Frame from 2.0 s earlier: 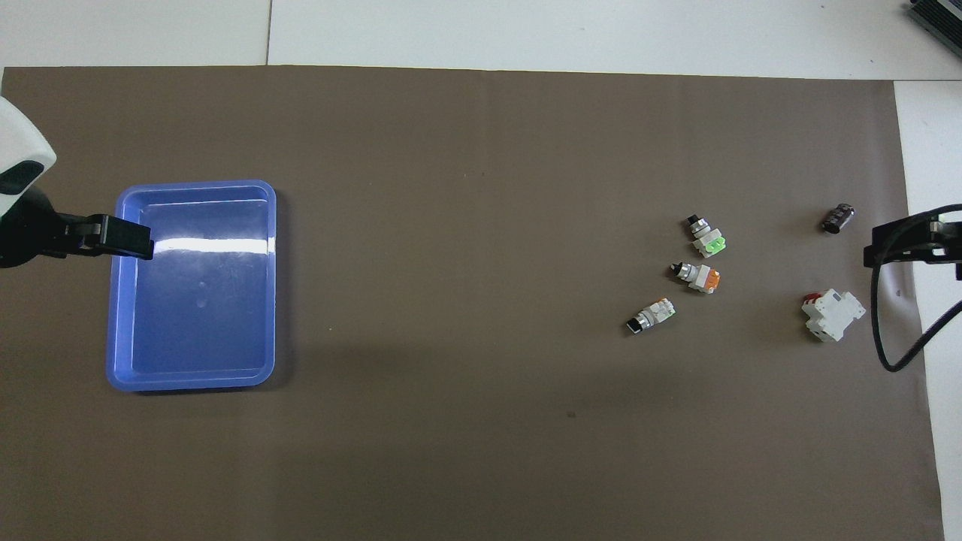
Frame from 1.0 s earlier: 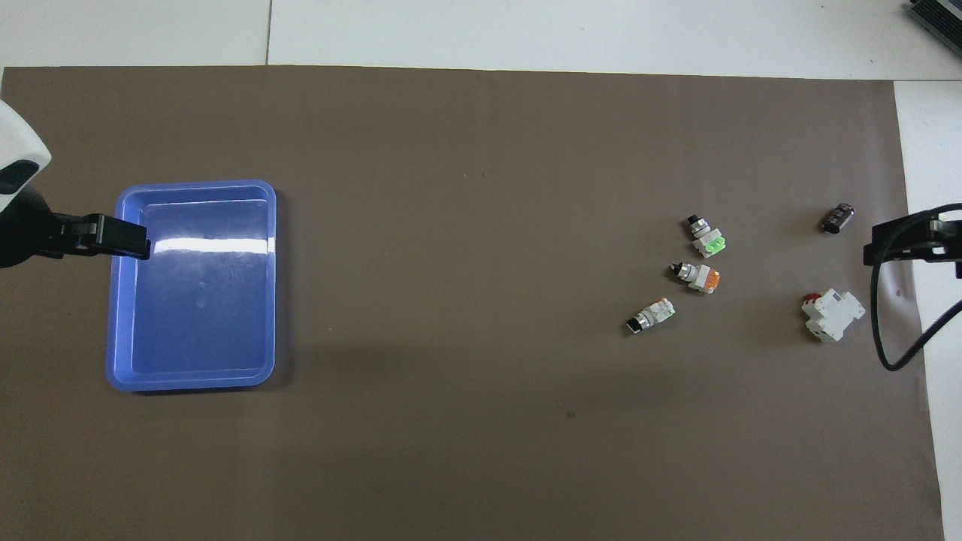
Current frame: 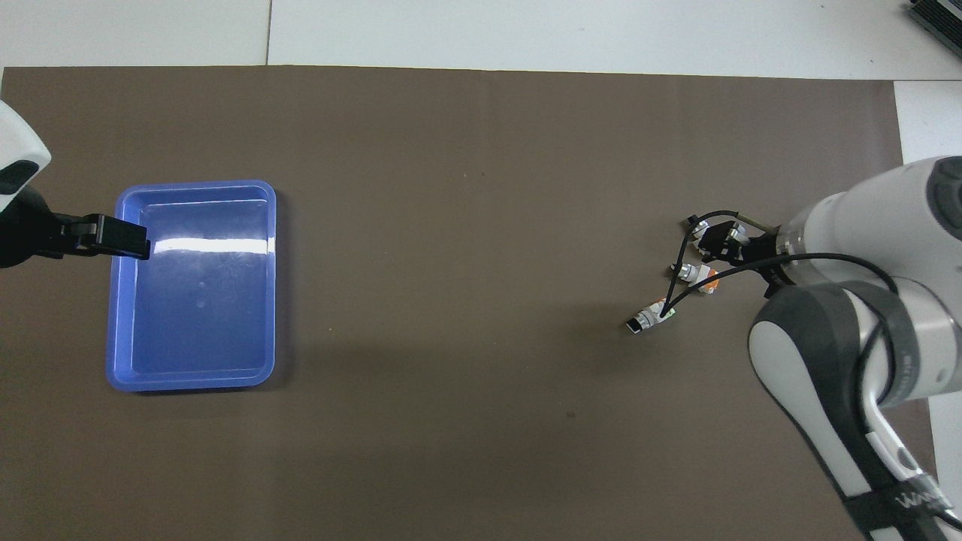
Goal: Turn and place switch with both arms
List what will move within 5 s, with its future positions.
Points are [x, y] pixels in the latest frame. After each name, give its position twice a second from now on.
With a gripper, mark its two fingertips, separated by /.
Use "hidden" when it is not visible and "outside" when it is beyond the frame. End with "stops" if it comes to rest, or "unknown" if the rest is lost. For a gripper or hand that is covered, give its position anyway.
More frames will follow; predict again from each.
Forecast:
white selector switch with black knob and orange base: [651, 316] [651, 316] [651, 316] [651, 316] [651, 316] [636, 304] [551, 282] [455, 283] [408, 287] [380, 286] [367, 284]
robot's left gripper: [142, 247]/[60, 246] [142, 247]/[60, 246] [142, 247]/[60, 246] [142, 247]/[60, 246] [142, 247]/[60, 246] [142, 247]/[60, 246] [142, 247]/[60, 246] [142, 247]/[60, 246] [175, 252]/[95, 246] [241, 256]/[170, 251] [266, 244]/[215, 252]
robot's right gripper: [762, 290]/[705, 258] [690, 326]/[650, 286] [676, 336]/[644, 290] [672, 337]/[643, 292] [666, 341]/[640, 300] [641, 319]/[635, 301] [550, 289]/[546, 267] [447, 290]/[445, 264] [399, 300]/[401, 274] [371, 299]/[377, 271] [356, 300]/[362, 272]

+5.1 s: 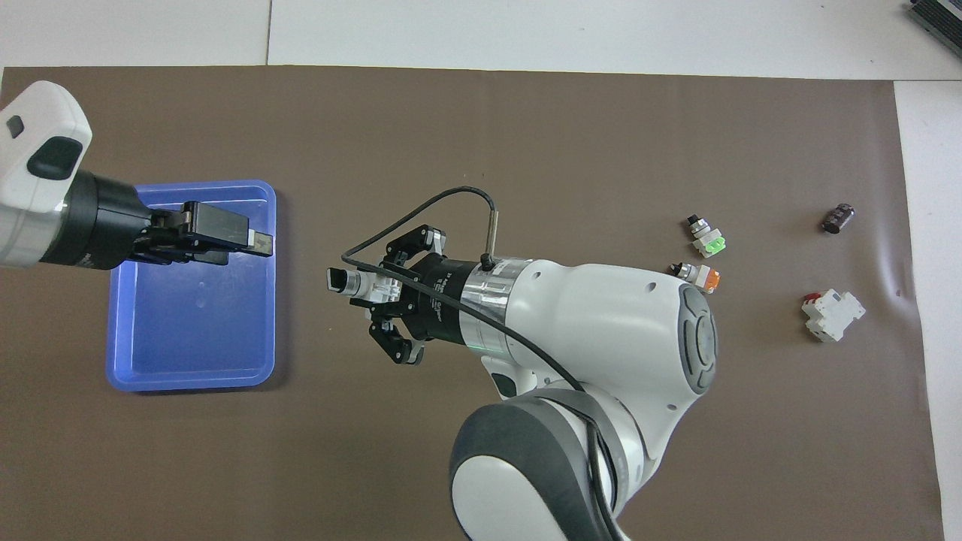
white selector switch with black knob and orange base: [365, 284] [365, 284] [365, 284] [365, 284] [365, 284] [365, 284] [365, 284] [364, 286] [366, 285] [375, 276] [380, 270]
robot's left gripper: [267, 243]/[225, 252] [292, 247]/[263, 256] [320, 251]/[302, 260] [323, 253]/[307, 262] [340, 265]/[328, 271] [343, 270]/[334, 275] [341, 272]/[335, 275] [340, 277]/[334, 279] [340, 277]/[335, 281] [346, 264]/[342, 272] [351, 254]/[348, 263]
robot's right gripper: [356, 299]/[362, 272] [357, 299]/[362, 271] [357, 299]/[362, 271] [357, 299]/[362, 271] [357, 299]/[363, 271] [357, 299]/[363, 271] [358, 299]/[363, 271] [357, 303]/[362, 275] [358, 303]/[363, 276] [364, 292]/[370, 265] [370, 283]/[376, 256]

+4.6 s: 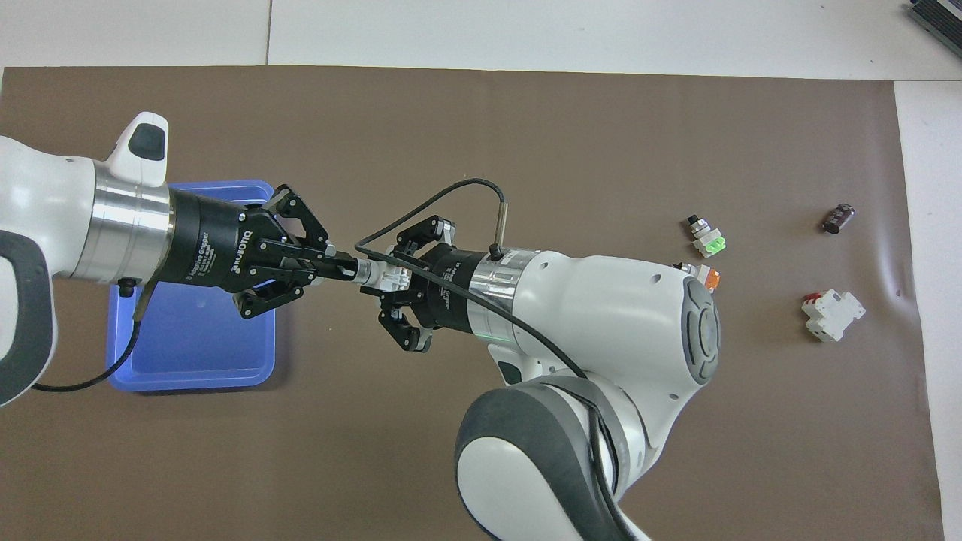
white selector switch with black knob and orange base: [377, 274] [382, 269] [383, 269] [385, 268] [380, 264] [344, 265] [260, 266] [162, 259] [134, 259] [136, 276] [139, 286]
robot's left gripper: [348, 259]/[344, 267] [351, 254]/[348, 263] [351, 253]/[349, 263] [355, 251]/[352, 261] [362, 254]/[359, 263] [328, 246]/[325, 254] [237, 247]/[233, 253] [130, 234]/[124, 238] [112, 238]/[106, 241] [112, 258]/[106, 260] [120, 269]/[114, 271]
robot's right gripper: [366, 288]/[373, 260] [370, 283]/[376, 255] [370, 283]/[377, 255] [377, 292]/[381, 252] [410, 335]/[397, 260] [501, 336]/[472, 260] [611, 308]/[567, 248] [743, 266]/[687, 224] [848, 249]/[771, 232] outside/[909, 236] [948, 250]/[864, 237]

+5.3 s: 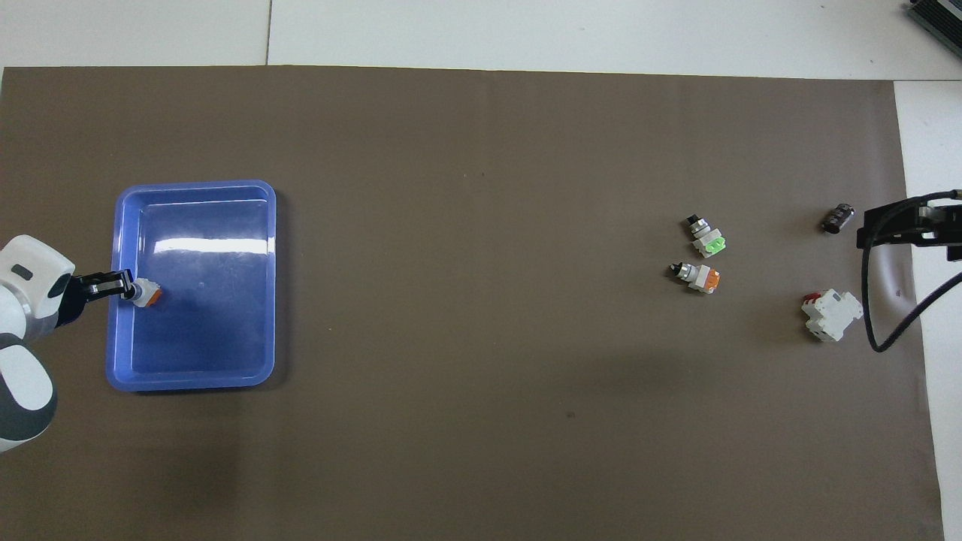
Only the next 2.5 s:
robot's left gripper: [124, 271]/[113, 273] [132, 246]/[95, 250] [214, 228]/[174, 229] [207, 228]/[155, 225] [152, 222]/[87, 220] [142, 214]/[56, 213]
robot's right gripper: [948, 251]/[863, 239] [957, 249]/[873, 236] [943, 261]/[859, 249] [927, 262]/[844, 253] stops

